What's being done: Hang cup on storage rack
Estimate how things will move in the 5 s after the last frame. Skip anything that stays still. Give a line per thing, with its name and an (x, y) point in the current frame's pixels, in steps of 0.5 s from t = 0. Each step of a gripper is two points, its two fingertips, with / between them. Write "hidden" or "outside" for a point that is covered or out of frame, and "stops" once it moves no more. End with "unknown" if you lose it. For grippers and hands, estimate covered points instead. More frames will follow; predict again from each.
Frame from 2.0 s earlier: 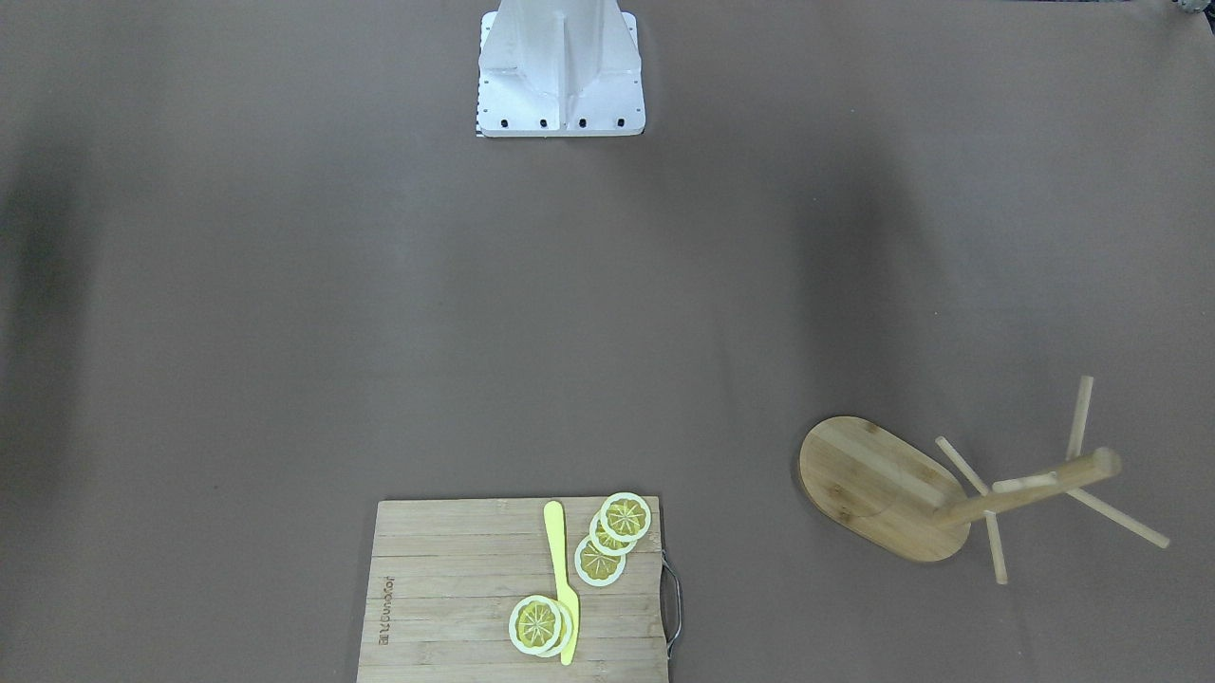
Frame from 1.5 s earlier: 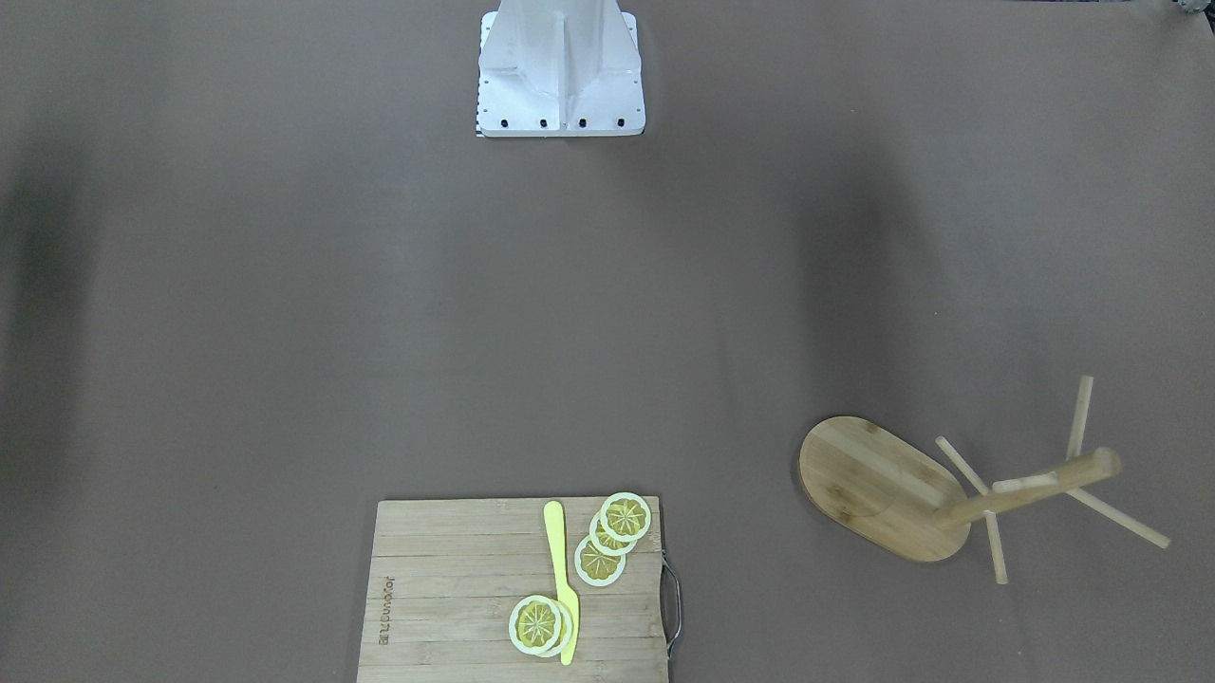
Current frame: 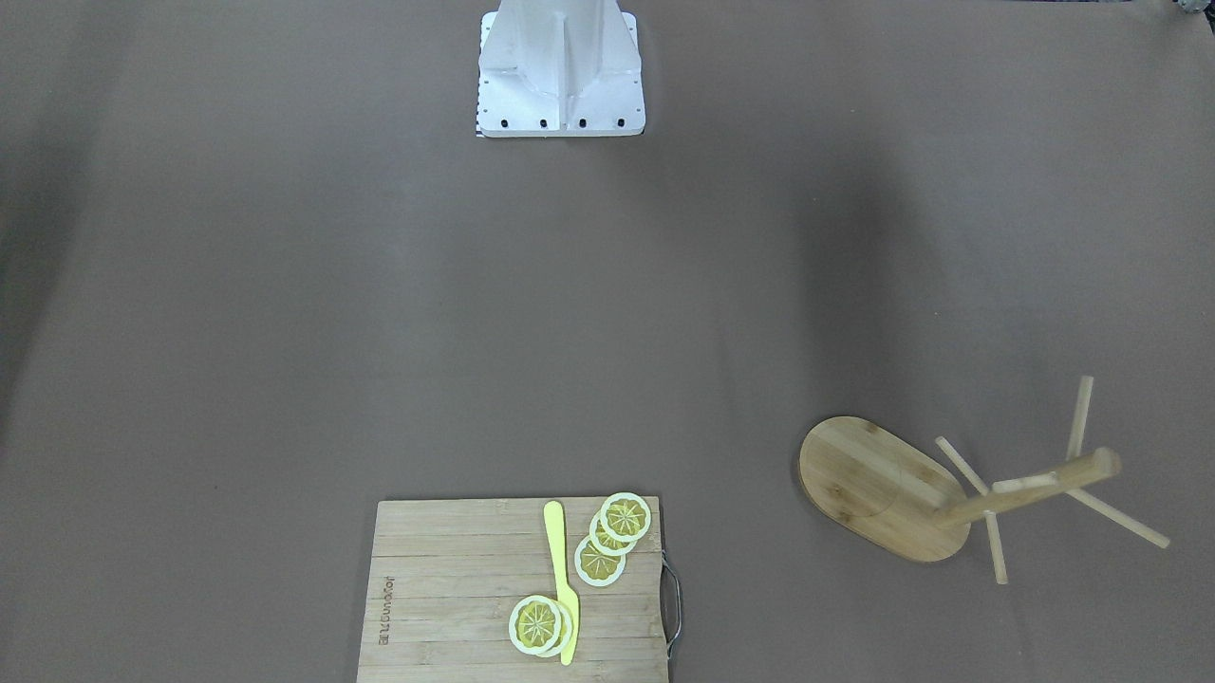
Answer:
blue mug: hidden hidden hidden hidden hidden hidden (121, 383) (325, 328) (498, 283) (528, 281) (558, 278)
robot's left gripper: outside outside outside outside outside outside outside outside outside outside outside/(1178, 249)
robot's right gripper: outside outside outside outside outside outside (4, 409)/(0, 410) (311, 329)/(307, 331) (484, 275)/(481, 276) (526, 272)/(523, 274) (544, 261)/(508, 284)

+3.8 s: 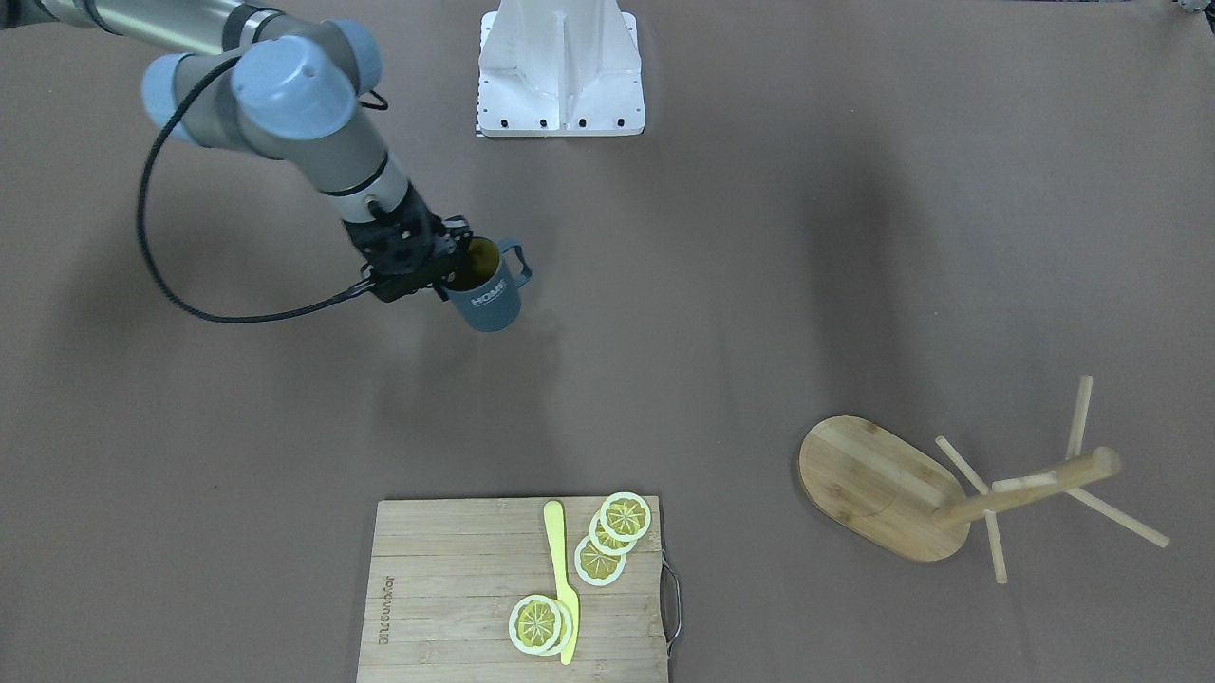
blue mug: (486, 285) (516, 282) (546, 279) (568, 277) stops
robot's left gripper: outside outside outside/(1212, 249) (1147, 272)/(1085, 243) (931, 256)/(880, 219) (745, 242)/(694, 192) (658, 242)/(620, 191) (638, 275)/(606, 224) (628, 291)/(599, 248) (622, 285)/(595, 243) (612, 278)/(596, 253)
robot's right gripper: (441, 293)/(437, 295) (515, 270)/(512, 272) (538, 268)/(522, 278) (488, 269)/(424, 306) (328, 319)/(254, 356) (197, 351)/(116, 388) (81, 387)/outside (25, 384)/outside stops

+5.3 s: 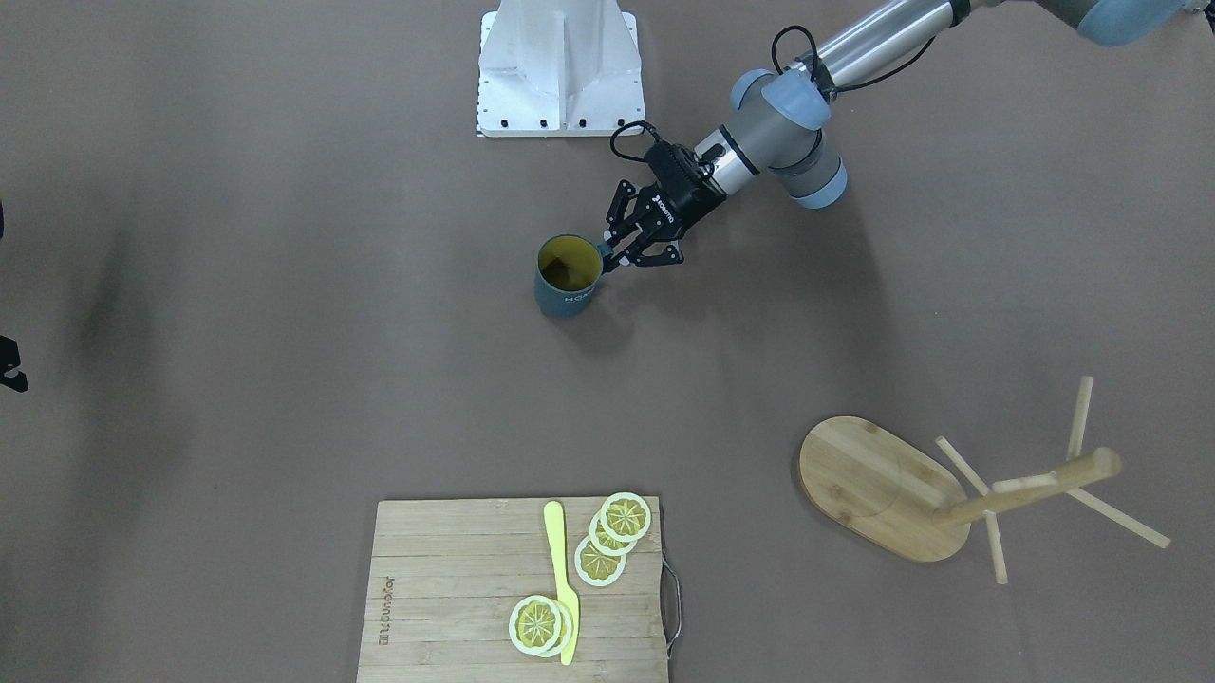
blue mug: (570, 275) (598, 282) (684, 335) (804, 414) (874, 466) (906, 480) (926, 479) (946, 478) (966, 482) (987, 486) (1004, 493)
robot's left gripper: (604, 269)/(597, 258) (621, 267)/(613, 255) (700, 301)/(690, 290) (787, 369)/(782, 359) (839, 413)/(843, 407) (874, 432)/(885, 430) (901, 435)/(918, 437) (926, 418)/(945, 420) (942, 418)/(962, 420) (971, 431)/(992, 434) (981, 429)/(1004, 433)

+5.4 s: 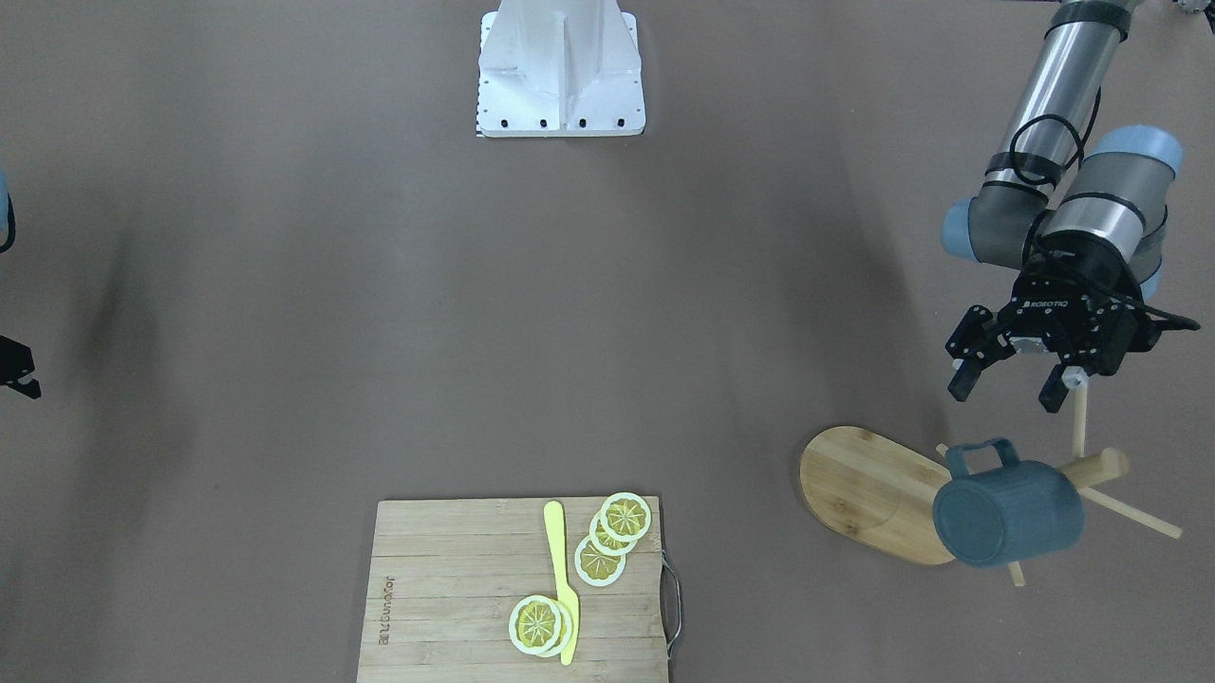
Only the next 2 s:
robot's left gripper: (962, 388)/(1048, 396) (1022, 325)/(1093, 306) (1150, 319)/(1137, 286) outside/(1203, 343) outside/(1204, 349)
robot's right gripper: (32, 393)/outside (33, 393)/outside (28, 392)/outside outside outside

